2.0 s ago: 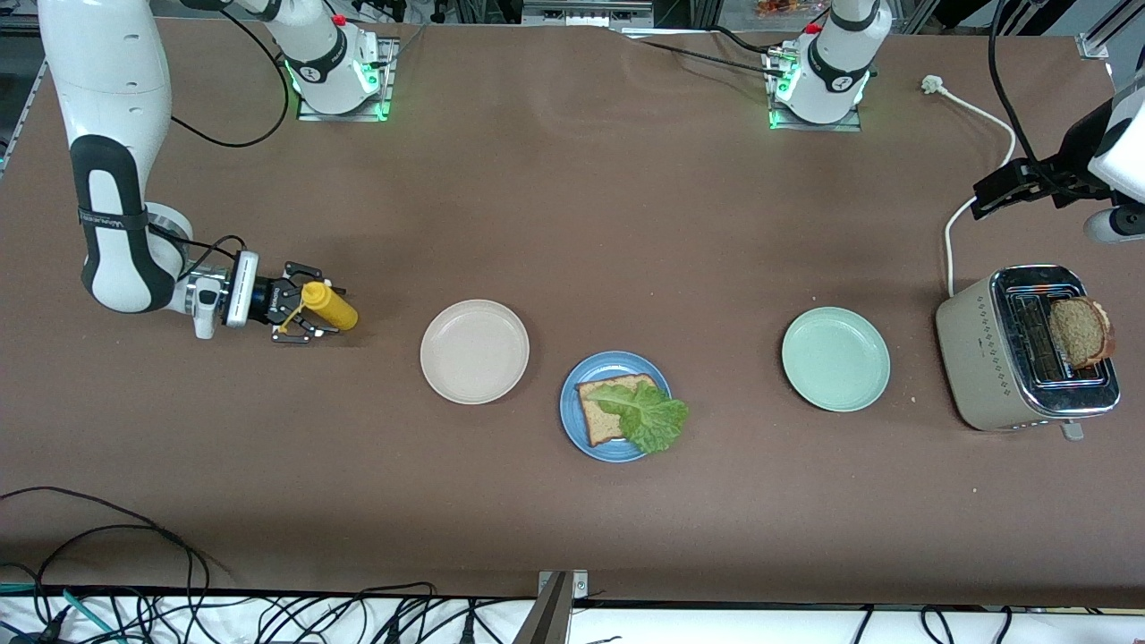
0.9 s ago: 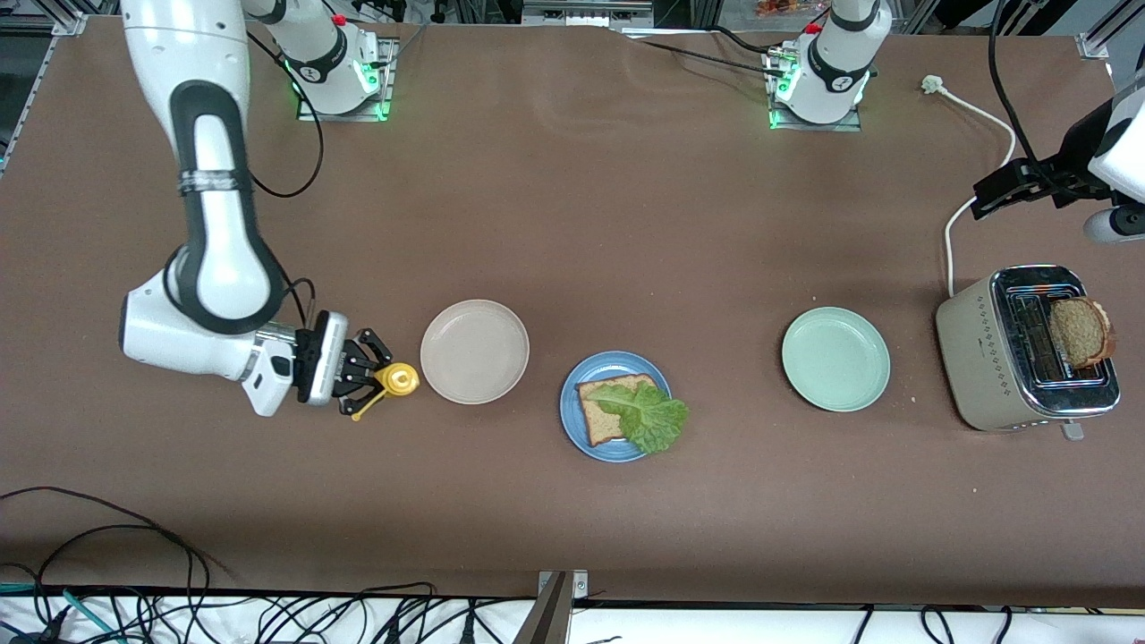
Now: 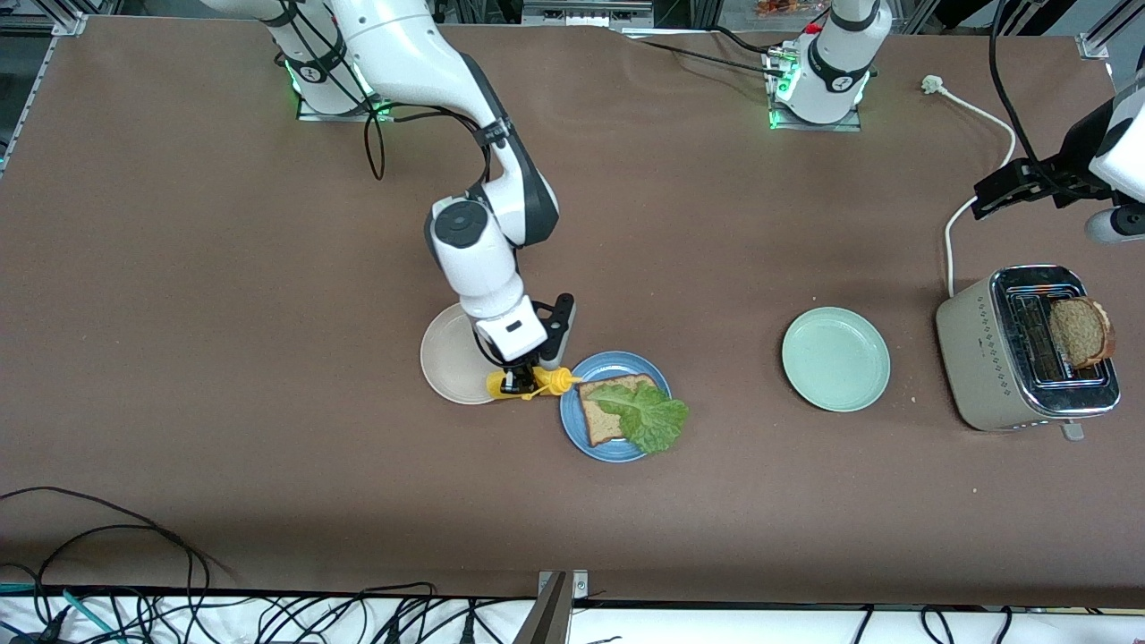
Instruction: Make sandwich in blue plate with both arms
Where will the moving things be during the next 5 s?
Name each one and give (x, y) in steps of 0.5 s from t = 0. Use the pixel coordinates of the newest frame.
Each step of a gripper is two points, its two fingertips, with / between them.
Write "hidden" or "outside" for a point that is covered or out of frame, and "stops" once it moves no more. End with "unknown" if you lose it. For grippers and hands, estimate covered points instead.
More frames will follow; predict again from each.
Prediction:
yellow mustard bottle: (533, 383) (528, 388) (533, 393) (533, 386) (532, 388) (531, 383) (459, 350) (362, 332) (310, 314) (280, 293) (284, 291)
robot's left gripper: (977, 211)/(1052, 201) (977, 211)/(1052, 201) (977, 211)/(1052, 201) (977, 211)/(1052, 201) (977, 211)/(1052, 201) (972, 219)/(1045, 209) (975, 237)/(1045, 224) (987, 262)/(1056, 253) (1018, 284)/(1083, 279) (1055, 302)/(1116, 300) (1056, 304)/(1115, 302)
robot's right gripper: (532, 393)/(533, 389) (528, 400)/(528, 397) (531, 406)/(531, 403) (528, 398)/(528, 395) (526, 400)/(526, 397) (527, 396)/(528, 392) (454, 359)/(456, 354) (350, 331)/(352, 326) (311, 313)/(311, 307) (294, 290)/(294, 285) (301, 288)/(300, 283)

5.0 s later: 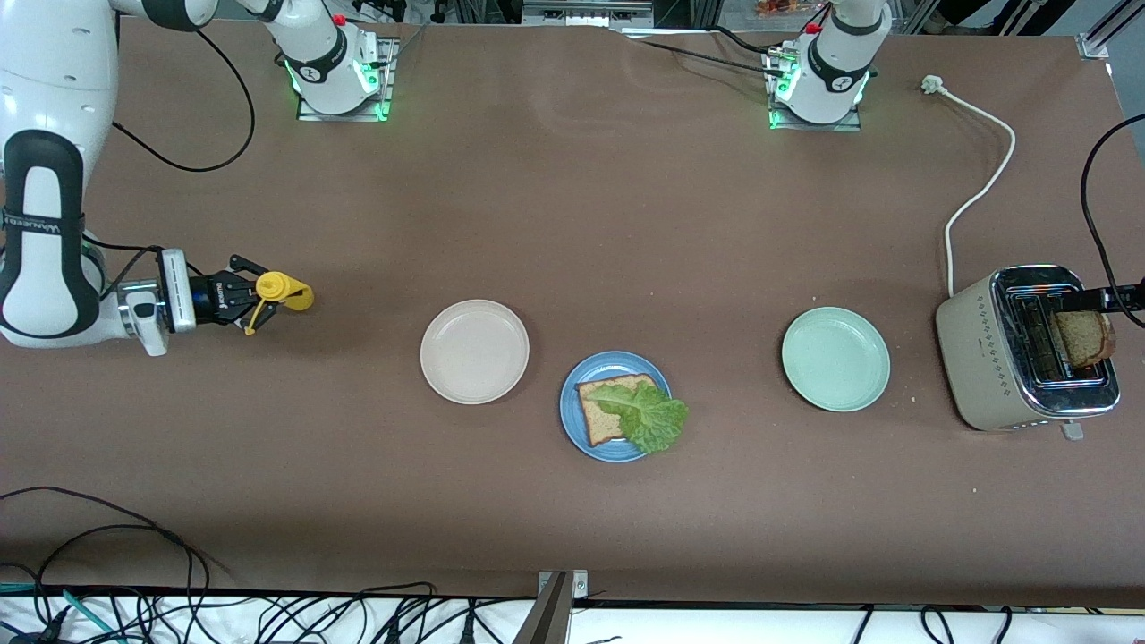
toasted bread slice: (1082, 338) (1082, 338) (1081, 335) (1079, 333) (1080, 334) (1092, 334) (1105, 311) (1070, 310) (1034, 309) (974, 313) (839, 331)
robot's left gripper: (1056, 305)/(1115, 303) (1062, 310)/(1119, 310) (1065, 313)/(1103, 316) (1077, 314)/(1087, 315) (1080, 315)/(1085, 315) (1106, 315)/(1112, 316) outside outside (1119, 263)/(1126, 265) (999, 279)/(1004, 281) (865, 303)/(868, 304)
robot's right gripper: (302, 289)/(301, 284) (317, 298)/(316, 294) (319, 302)/(318, 297) (319, 303)/(318, 297) (319, 315)/(315, 289) (296, 330)/(292, 284) (242, 339)/(236, 290) (176, 337)/(174, 281) (146, 295)/(170, 246) (130, 268)/(188, 240) (120, 279)/(187, 257)

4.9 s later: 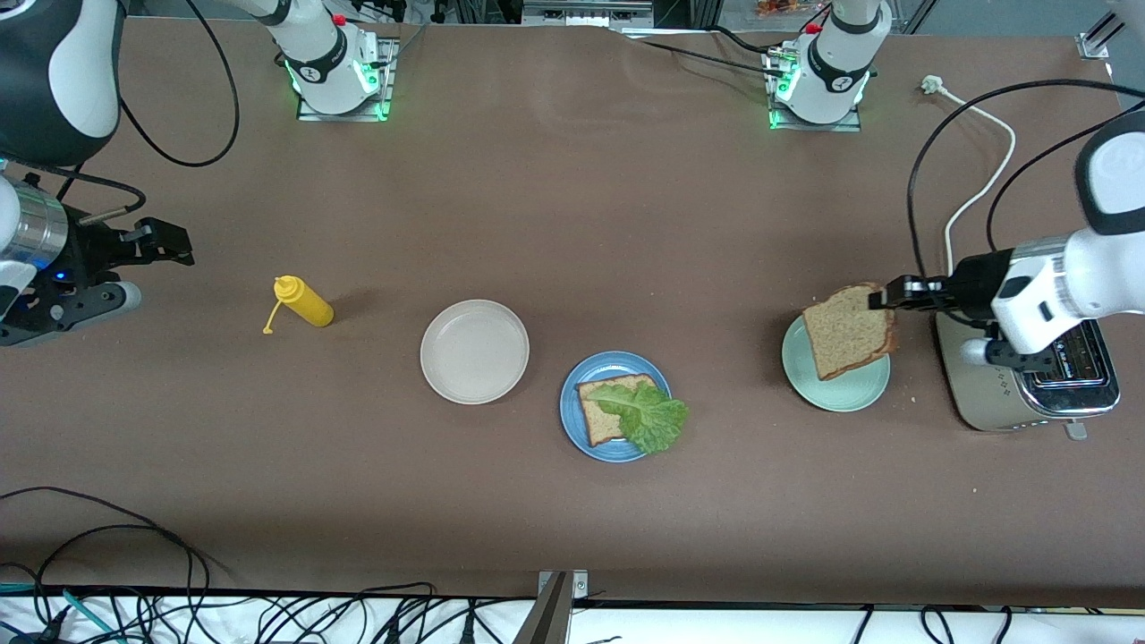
toasted bread slice: (848, 331) (771, 335) (696, 346) (640, 362) (617, 379) (609, 384) (616, 388) stops
robot's left gripper: (875, 299)/(879, 300) (795, 306)/(799, 307) (710, 321)/(713, 322) (657, 338)/(660, 338) (628, 357)/(631, 357) (623, 361)/(627, 361) (628, 369)/(648, 367) (643, 379)/(670, 376) (662, 391)/(694, 385) (697, 391)/(728, 384) (744, 373)/(785, 373)
robot's right gripper: (121, 280)/(187, 257) (130, 268)/(198, 251) (131, 266)/(201, 246) (136, 266)/(206, 247) (155, 268)/(225, 250) (148, 266)/(219, 249) (144, 262)/(216, 252) (132, 255)/(206, 246) (115, 255)/(191, 248) (91, 254)/(169, 250) (79, 253)/(156, 251)

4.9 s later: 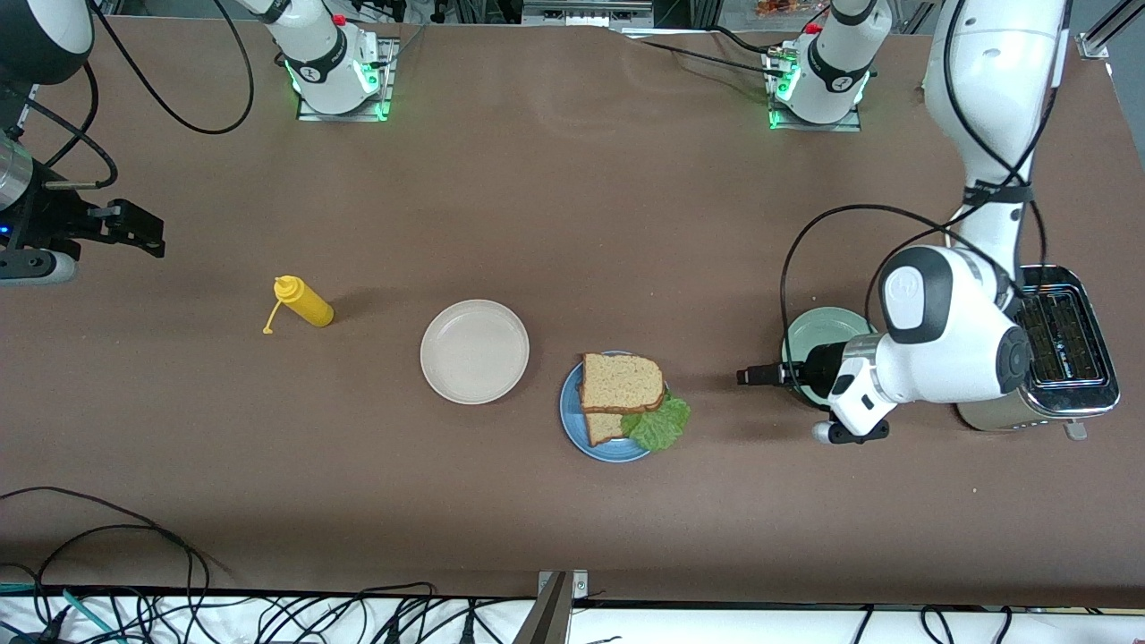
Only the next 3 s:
robot's left gripper: (739, 376)/(778, 375) (805, 329)/(854, 336) (889, 252)/(953, 262) (942, 216)/(1019, 225) (950, 203)/(1026, 209) stops

